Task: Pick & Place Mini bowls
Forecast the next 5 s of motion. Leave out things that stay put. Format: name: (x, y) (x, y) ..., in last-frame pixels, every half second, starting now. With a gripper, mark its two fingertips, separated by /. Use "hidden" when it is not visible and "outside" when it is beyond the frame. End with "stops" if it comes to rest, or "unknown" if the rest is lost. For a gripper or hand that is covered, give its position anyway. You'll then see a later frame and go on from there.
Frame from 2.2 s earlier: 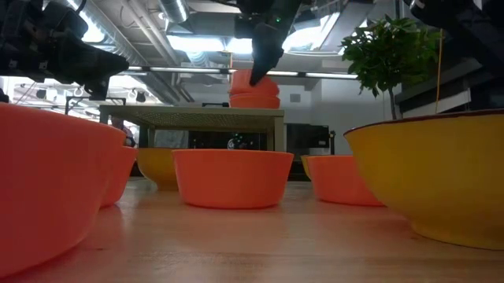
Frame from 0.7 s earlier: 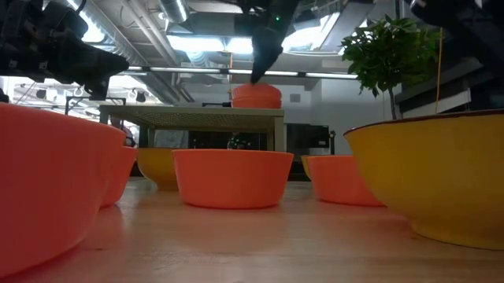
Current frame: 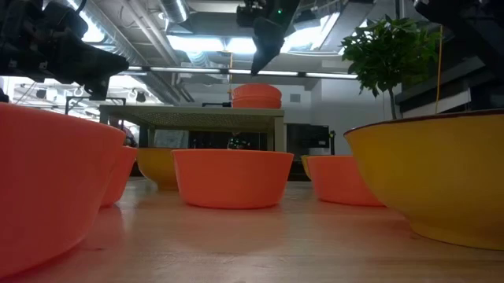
robot's right gripper: (251, 63)/(251, 63) (248, 68)/(248, 68) (249, 72)/(249, 72) (251, 26)/(251, 27) outside outside outside outside (340, 38)/(344, 48) (308, 113)/(321, 113) (323, 152)/(333, 150)

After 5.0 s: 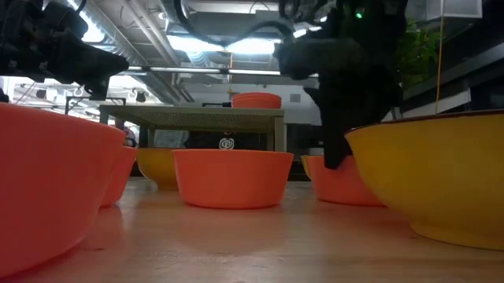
small coral plastic bowl: (353, 180) (353, 180) (334, 170) (324, 130) (313, 92) (285, 53) (257, 14) (251, 10) (249, 15) (254, 34) (257, 60)
small coral plastic bowl: (232, 178) (232, 178) (231, 178) (220, 178) stops
robot's right gripper: (323, 152)/(333, 150) (327, 159)/(331, 157) (309, 143)/(310, 143) (301, 100)/(301, 100) (293, 60)/(293, 60) (278, 32)/(278, 33) outside outside outside (251, 18)/(251, 17) (252, 46)/(253, 45)

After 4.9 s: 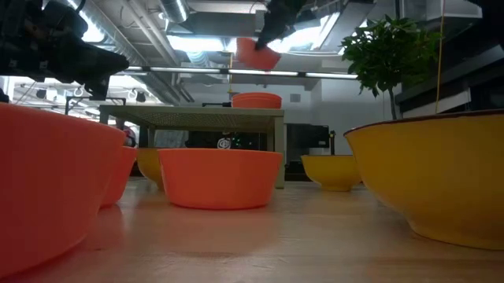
small coral plastic bowl: (257, 54) (254, 84) (255, 88) (256, 92) (255, 101) (255, 101) (255, 101) (255, 101) (255, 101) hidden hidden
robot's right gripper: (253, 37)/(253, 37) (252, 67)/(252, 67) (254, 73)/(254, 73) (254, 73)/(254, 73) (252, 72)/(253, 72) (233, 52)/(233, 55) (222, 3)/(217, 12) outside/(238, 13) (260, 58)/(237, 70) (239, 130)/(228, 127) (246, 136)/(234, 133)

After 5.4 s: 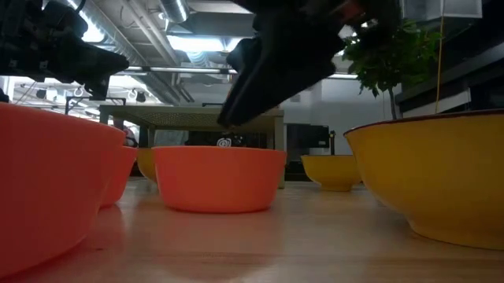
small coral plastic bowl: (219, 179) (219, 179) (219, 179) (230, 167) (247, 64) (243, 2) (232, 6) (237, 22) (244, 38) (255, 56) (255, 76)
robot's right gripper: (230, 109)/(220, 111) (221, 146)/(210, 142) (224, 166)/(218, 163) (245, 150)/(244, 150) (261, 12)/(260, 13) outside outside (232, 10)/(232, 10) (239, 25)/(239, 25) (249, 38)/(249, 38) (248, 66)/(248, 66)

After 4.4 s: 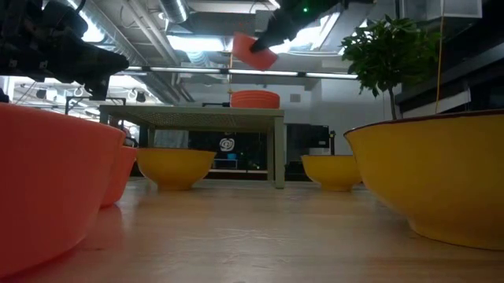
small coral plastic bowl: (254, 52) (256, 73) (255, 86) (257, 89) (255, 93) (253, 99) stops
robot's right gripper: (248, 36)/(248, 36) (249, 61)/(249, 60) (249, 71)/(249, 71) (253, 74)/(253, 73) (252, 74)/(253, 73) (245, 61)/(247, 60) (229, 33)/(227, 34) outside outside outside outside

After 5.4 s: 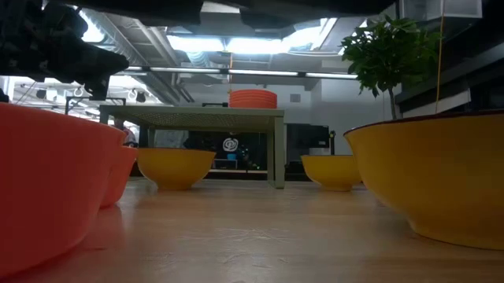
small coral plastic bowl: (28, 187) (28, 187) (12, 187) (26, 178) (39, 169) (55, 167) (67, 110) (55, 28) hidden hidden (137, 1)
wide coral plastic bowl: (54, 175) (54, 175) (54, 175) (60, 175) (67, 175) hidden (67, 175) stops
robot's right gripper: outside outside (27, 176)/(23, 144) (21, 156)/(20, 150) (10, 143)/(10, 142) (32, 141)/(31, 140) (32, 37)/(30, 37) outside outside outside outside

